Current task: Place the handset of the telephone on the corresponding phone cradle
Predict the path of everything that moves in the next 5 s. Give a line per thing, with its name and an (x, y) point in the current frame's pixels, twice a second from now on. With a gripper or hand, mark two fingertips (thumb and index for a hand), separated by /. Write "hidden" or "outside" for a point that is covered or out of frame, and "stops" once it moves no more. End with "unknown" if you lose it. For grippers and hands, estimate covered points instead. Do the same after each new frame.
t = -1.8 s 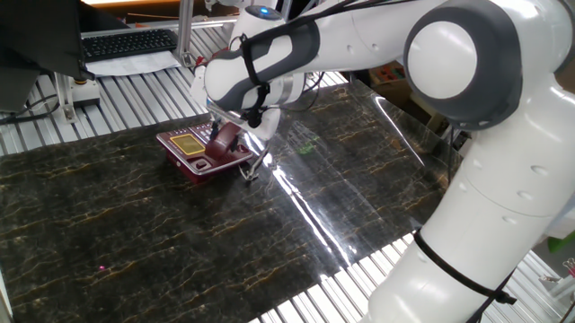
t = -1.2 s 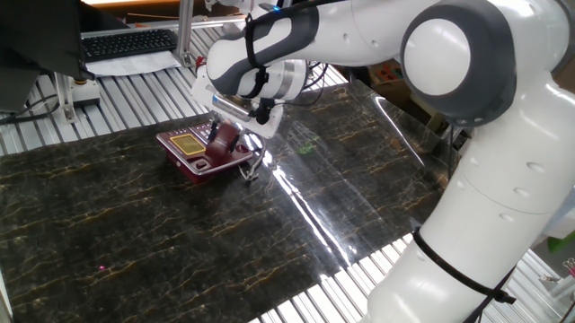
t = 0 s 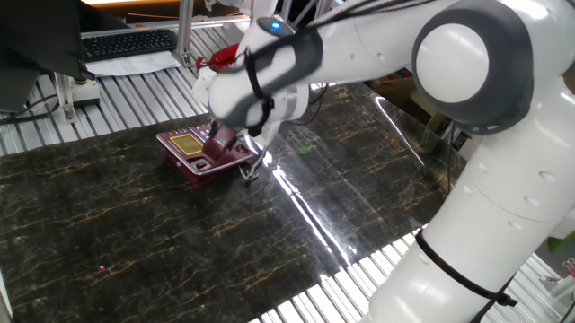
dark red telephone handset: (222, 140) (225, 139) (227, 138) (231, 137) (235, 136) (231, 138) (222, 142) stops
gripper: (228, 147)/(213, 137) (230, 145)/(216, 135) (231, 146)/(217, 136) (232, 146)/(220, 135) (231, 148)/(221, 136) (228, 149)/(218, 138) (216, 153)/(205, 143) (216, 148)/(205, 138) (220, 150)/(208, 141) stops

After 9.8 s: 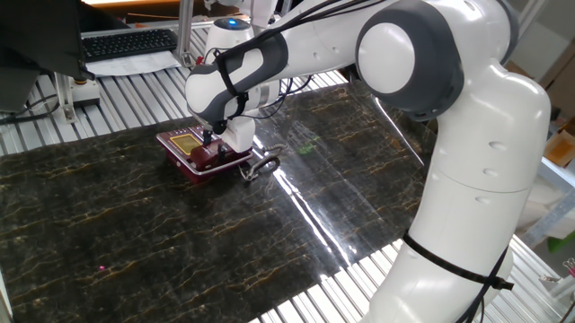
gripper: (218, 159)/(208, 149) (219, 159)/(208, 149) (219, 159)/(208, 148) (219, 158)/(208, 148) (219, 158)/(208, 148) (219, 158)/(208, 148) (219, 158)/(208, 148) (219, 158)/(208, 148) (220, 159)/(206, 146) (227, 158)/(204, 140) (236, 148)/(209, 131)

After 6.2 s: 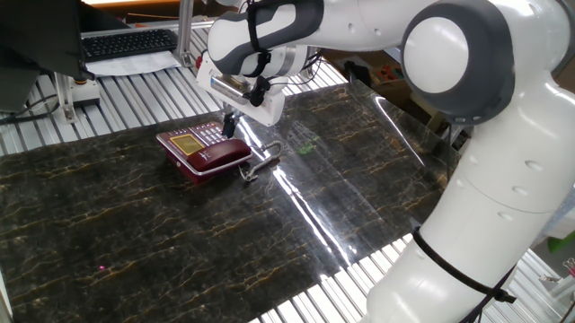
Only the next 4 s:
human hand: outside outside outside outside (125, 33)/(139, 31) (130, 36)/(144, 37) stops
gripper: (236, 148)/(209, 131) (227, 136)/(227, 136) (230, 134)/(230, 134) (234, 132)/(234, 132) (236, 130)/(236, 130) stops

